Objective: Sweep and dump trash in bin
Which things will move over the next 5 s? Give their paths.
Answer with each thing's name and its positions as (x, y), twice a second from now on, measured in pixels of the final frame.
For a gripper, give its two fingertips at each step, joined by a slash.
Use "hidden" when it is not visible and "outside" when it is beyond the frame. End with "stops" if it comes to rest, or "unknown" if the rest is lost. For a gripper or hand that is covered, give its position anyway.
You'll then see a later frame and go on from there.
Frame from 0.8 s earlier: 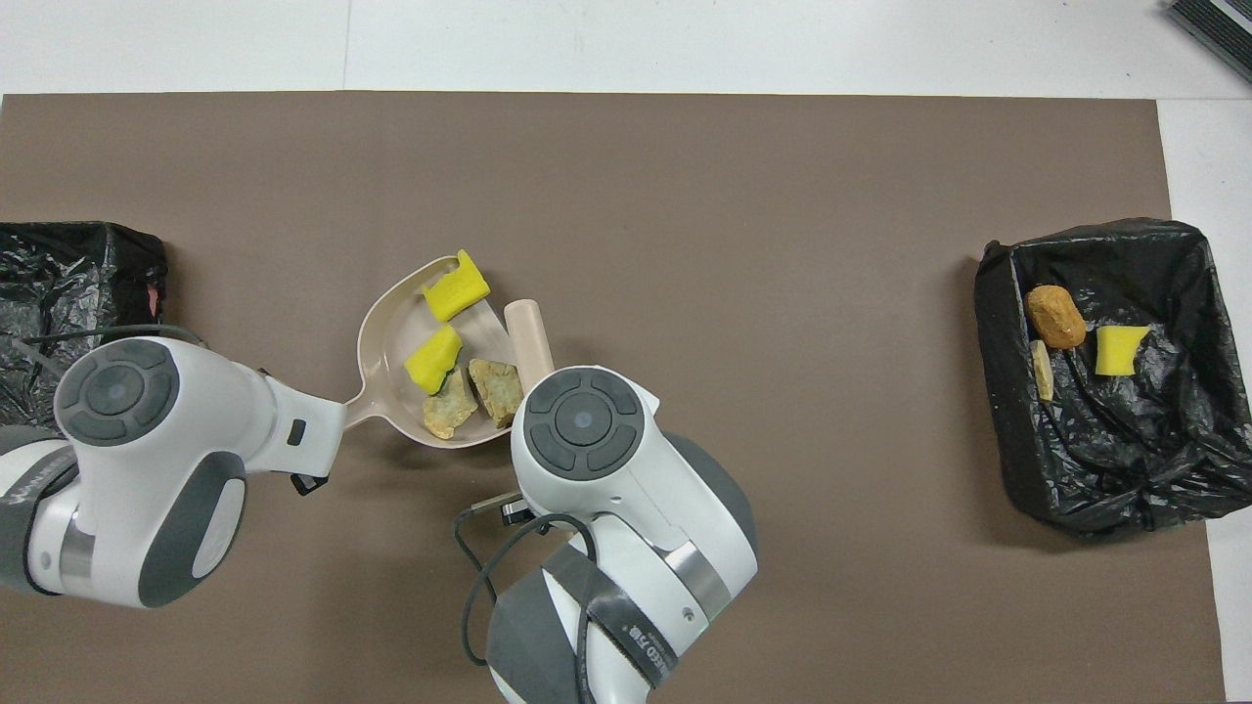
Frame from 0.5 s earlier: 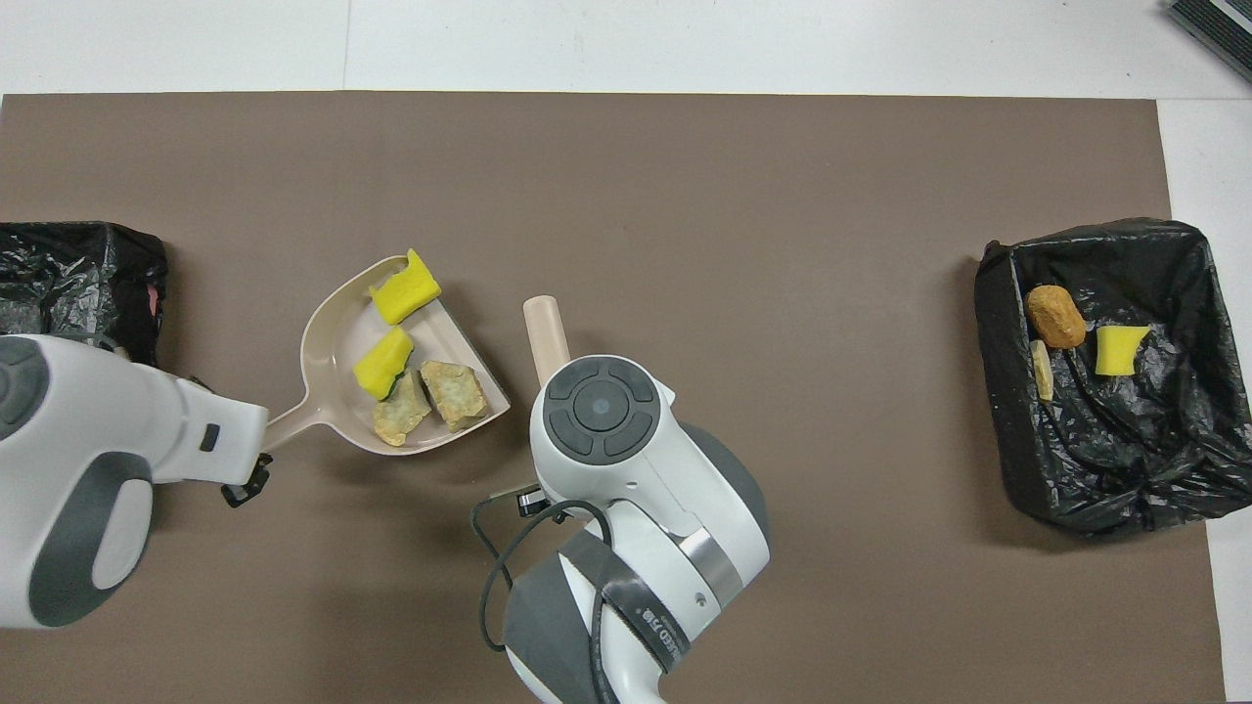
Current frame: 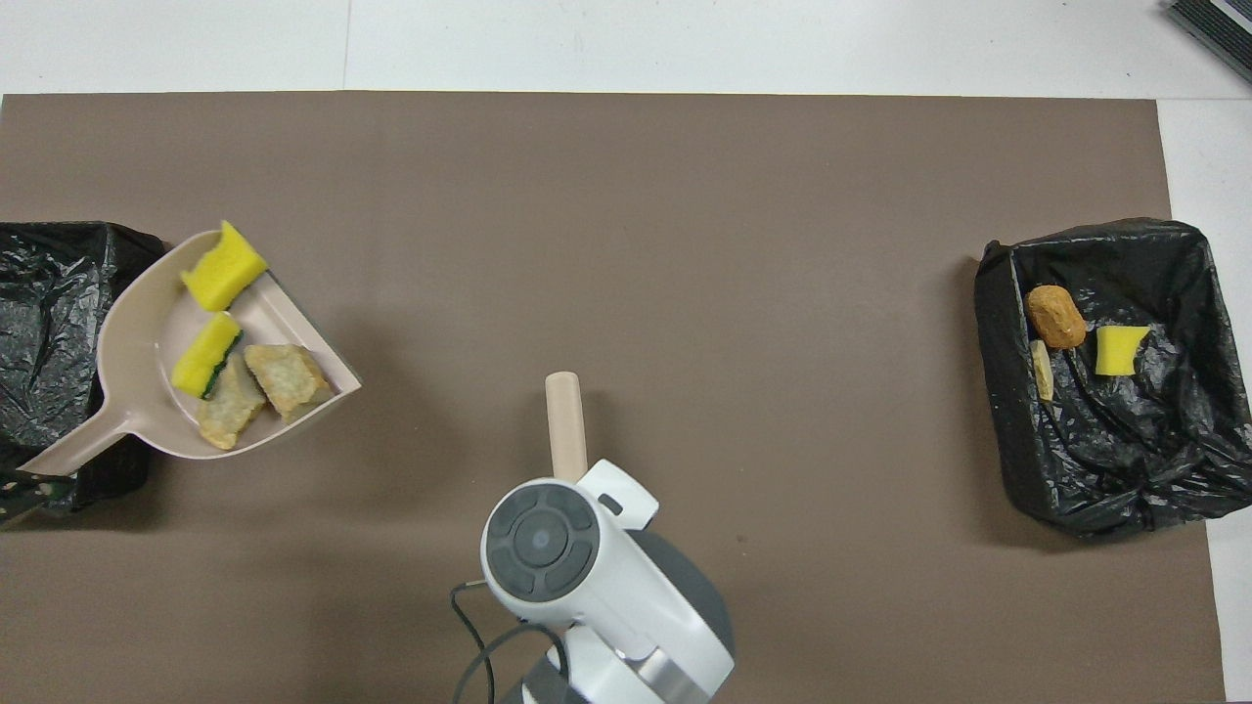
beige dustpan: (198, 360) (29, 317) hidden hidden hidden hidden hidden hidden (49, 277) (251, 237) (465, 235)
beige hand brush: (571, 489) (548, 547) (548, 561) stops
yellow sponge piece: (223, 268) (3, 202) hidden hidden hidden hidden hidden hidden hidden hidden hidden
yellow and green sponge piece: (205, 354) (2, 282) hidden hidden hidden hidden hidden (29, 340) (29, 340) hidden hidden
toasted bread piece: (288, 379) (67, 312) hidden hidden (29, 401) (47, 428) (47, 428) (47, 428) (47, 428) (47, 428) hidden
toasted bread piece: (229, 403) (16, 355) hidden hidden hidden hidden hidden hidden hidden hidden hidden
robot's left gripper: (66, 484)/(50, 460) outside outside outside outside outside outside outside outside (205, 378)/(170, 371) (467, 364)/(438, 364)
robot's right gripper: (594, 579)/(571, 582) (561, 642)/(539, 643) (560, 654)/(539, 655) (562, 644)/(528, 644) (594, 574)/(518, 564) (760, 447)/(681, 424) (982, 391)/(884, 364) (1093, 375)/(980, 357) (1113, 369)/(1002, 347) (1106, 368)/(994, 347) (1116, 365)/(1004, 343)

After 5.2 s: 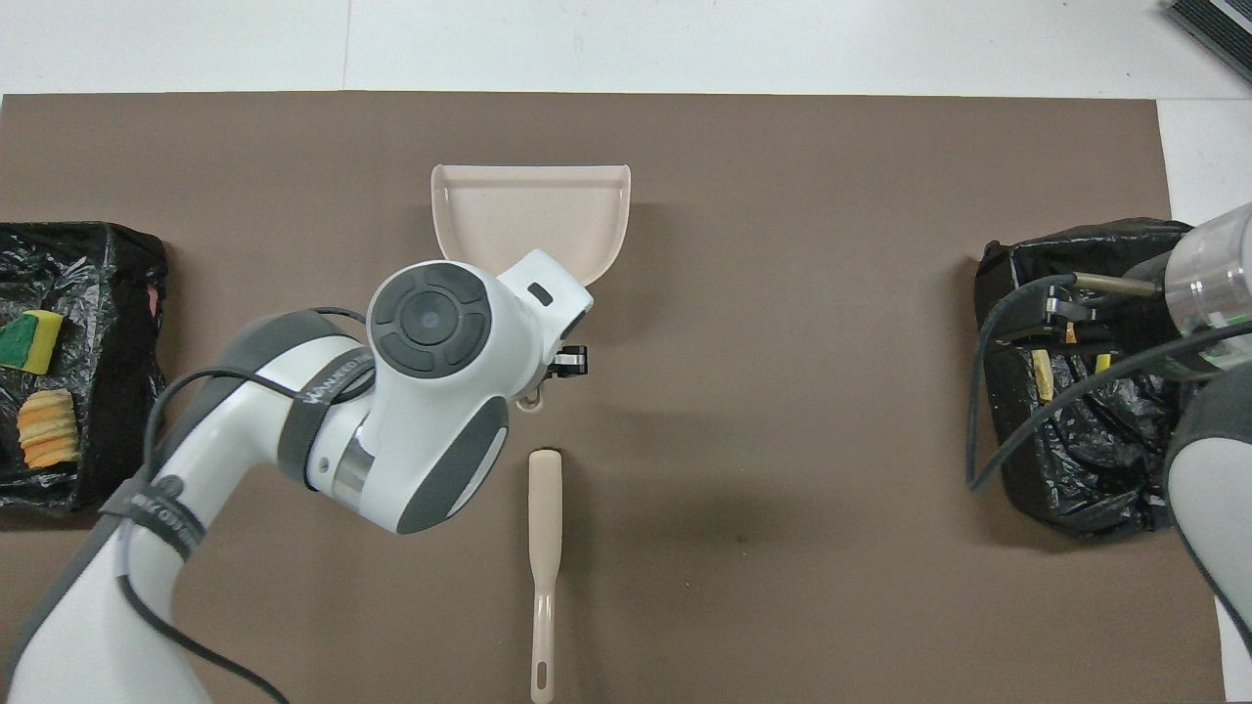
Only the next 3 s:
beige dustpan: (530, 246) (573, 281) stops
robot's left gripper: (538, 364)/(511, 364) (566, 396)/(541, 393) (568, 400)/(544, 397) (572, 380)/(499, 375) (372, 337)/(283, 348) (210, 387)/(109, 388) (112, 368)/outside
robot's right gripper: (1111, 364)/(999, 343) (1138, 359)/(1025, 341) (1138, 358)/(1025, 340) stops

